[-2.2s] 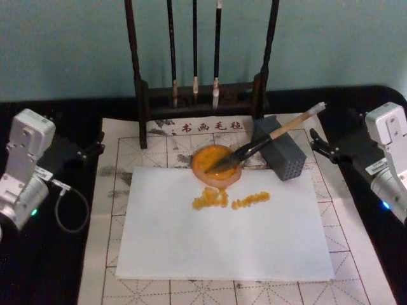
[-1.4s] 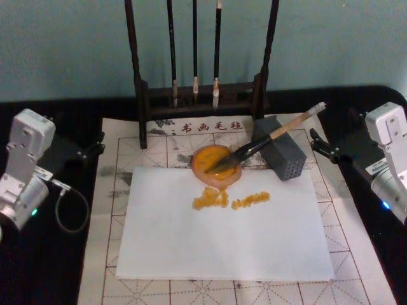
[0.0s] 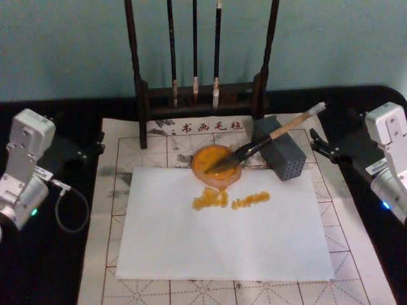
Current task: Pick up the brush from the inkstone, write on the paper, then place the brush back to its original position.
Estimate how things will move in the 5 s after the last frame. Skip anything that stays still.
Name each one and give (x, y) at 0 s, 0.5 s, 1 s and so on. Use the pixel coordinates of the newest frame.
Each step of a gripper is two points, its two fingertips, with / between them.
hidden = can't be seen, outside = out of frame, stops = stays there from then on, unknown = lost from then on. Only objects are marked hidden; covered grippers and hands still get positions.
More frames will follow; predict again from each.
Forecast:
robot's right gripper: (313, 129)/(350, 109) (312, 130)/(349, 109) (304, 133)/(339, 121) (300, 126)/(328, 129) (301, 114)/(323, 128) (294, 105)/(313, 124) (291, 104)/(309, 125) (293, 104)/(309, 126) (291, 102)/(307, 124) (288, 99)/(304, 120) (289, 99)/(305, 120)

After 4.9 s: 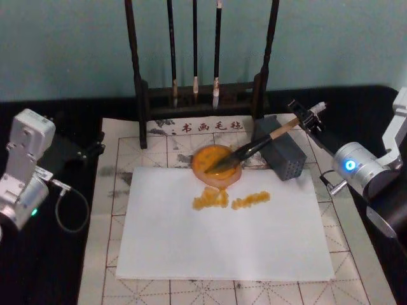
large calligraphy brush with wooden handle: (264, 140) (264, 140) (264, 139) (264, 139) (268, 129) (268, 120) (265, 121) (266, 121) (269, 127) (275, 126) (282, 123)
robot's right gripper: (289, 99)/(305, 121) (291, 102)/(302, 117) (295, 108)/(299, 113) (296, 109)/(299, 113) (299, 96)/(302, 100) (295, 84)/(299, 87) (287, 84)/(292, 85) (287, 84)/(292, 85) (290, 90)/(295, 91) (298, 91)/(304, 92) (304, 85)/(310, 86)

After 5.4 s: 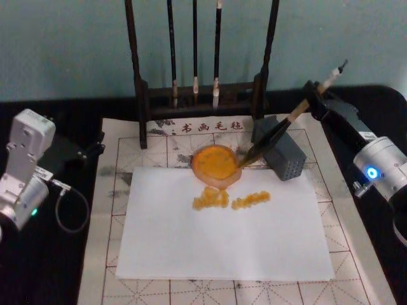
large calligraphy brush with wooden handle: (288, 121) (285, 113) (272, 130) (269, 156) (258, 165) (255, 165) (258, 167) (271, 168) (281, 167) (288, 164) (288, 152)
robot's right gripper: (310, 82)/(316, 83) (309, 72)/(315, 73) (291, 90)/(296, 88) (283, 116)/(288, 113) (271, 125)/(276, 122) (267, 126)/(272, 123) (271, 127)/(276, 124) (285, 129)/(290, 126) (295, 129)/(301, 126) (302, 126)/(307, 123) (304, 112)/(309, 109)

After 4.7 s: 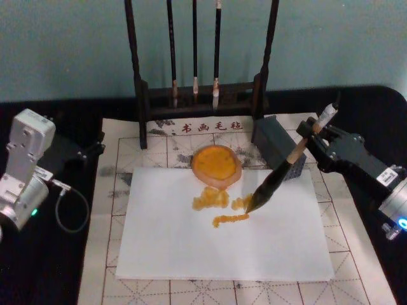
large calligraphy brush with wooden handle: (289, 162) (287, 142) (285, 113) (276, 106) (269, 114) (266, 122) (264, 126) (262, 129) (261, 128) (259, 127) (257, 128)
robot's right gripper: (303, 123)/(309, 120) (305, 102)/(310, 100) (310, 72)/(314, 73) (305, 64)/(309, 66) (299, 79)/(302, 83) (296, 93)/(299, 97) (295, 96)/(298, 100) (293, 97)/(296, 101) (291, 95)/(294, 99) (289, 94)/(292, 98) (288, 96)/(291, 100)

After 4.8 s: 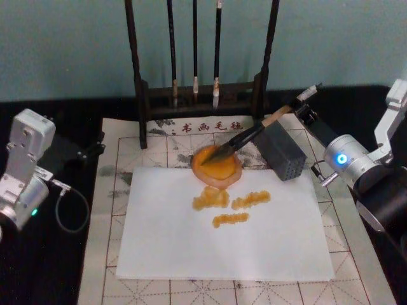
robot's right gripper: (288, 95)/(291, 99) (288, 97)/(291, 101) (288, 102)/(291, 106) (288, 102)/(291, 107) (283, 96)/(293, 110) (281, 93)/(296, 114) (289, 100)/(303, 121) (295, 114)/(315, 129) (276, 139)/(311, 131) (276, 143)/(312, 130) (276, 143)/(312, 130)

